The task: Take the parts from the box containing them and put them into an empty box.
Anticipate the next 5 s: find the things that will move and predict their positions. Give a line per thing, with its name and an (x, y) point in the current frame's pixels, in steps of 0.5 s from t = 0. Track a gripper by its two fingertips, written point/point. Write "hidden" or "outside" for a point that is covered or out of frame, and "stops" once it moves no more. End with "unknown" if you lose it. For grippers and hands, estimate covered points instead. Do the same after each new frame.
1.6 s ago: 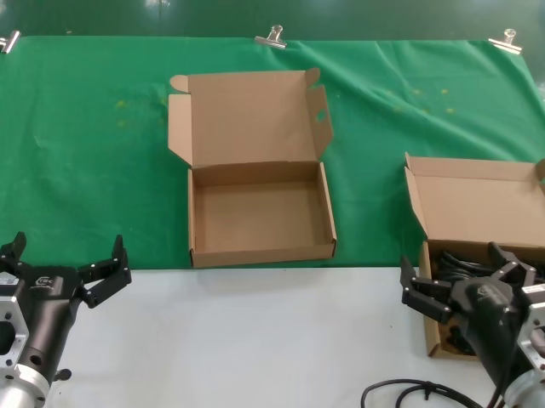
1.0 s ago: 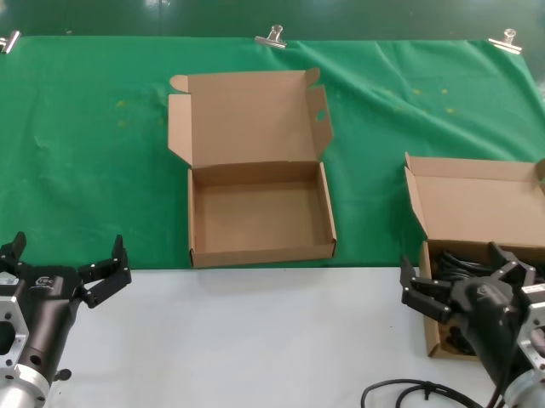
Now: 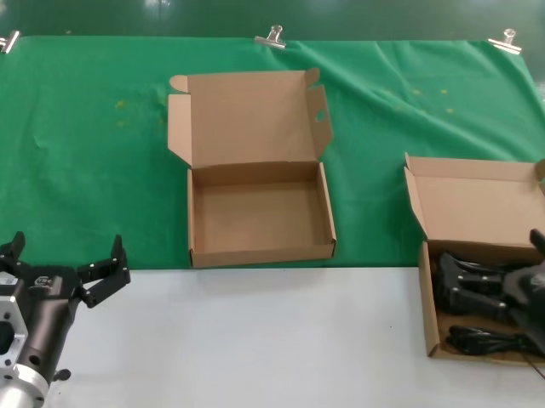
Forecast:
bundled black power cable: (491, 292) (491, 292) (491, 292) (491, 292) (491, 292) (491, 292) (491, 292) (491, 292) (492, 295) (493, 303) (491, 298)
right gripper: (444, 254)/(534, 231) (461, 270)/(534, 229) (479, 287)/(533, 227) (504, 324)/(539, 247) (512, 340)/(520, 264) (510, 341)/(507, 264) (504, 335)/(500, 260) (500, 330)/(494, 262) (501, 325)/(495, 281) (496, 310)/(495, 293) (495, 300)/(494, 289)

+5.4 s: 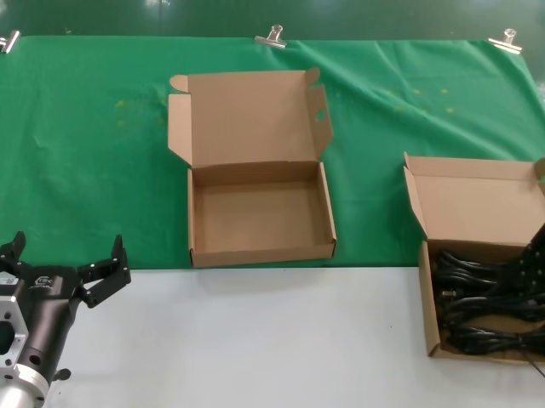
bundled black power cable: (495, 305) (495, 305) (495, 305) (494, 304) (492, 299) (491, 293) (489, 287) (459, 259) (398, 241) (338, 218) (293, 196)
right gripper: (492, 302)/(490, 292) (493, 301)/(491, 291) (499, 317)/(491, 289) (499, 320)/(489, 290) (496, 312)/(489, 287) (493, 301)/(488, 283) (490, 290)/(488, 279) (462, 261)/(460, 251) (400, 245)/(397, 235) (336, 222)/(333, 212) (290, 200)/(287, 190)

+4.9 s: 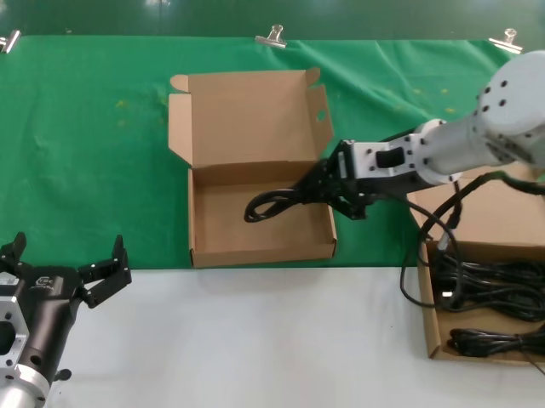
bundled black power cable: (298, 196) (272, 197) (261, 196) (257, 218) stops
right gripper: (295, 200)/(292, 190) (269, 202)/(267, 192) (261, 200)/(258, 189) (277, 213)/(271, 178) (287, 221)/(289, 166) (297, 230)/(307, 154) (301, 232)/(331, 162) (304, 234)/(357, 174) (328, 239)/(395, 192) (367, 246)/(443, 214) (405, 253)/(490, 236)

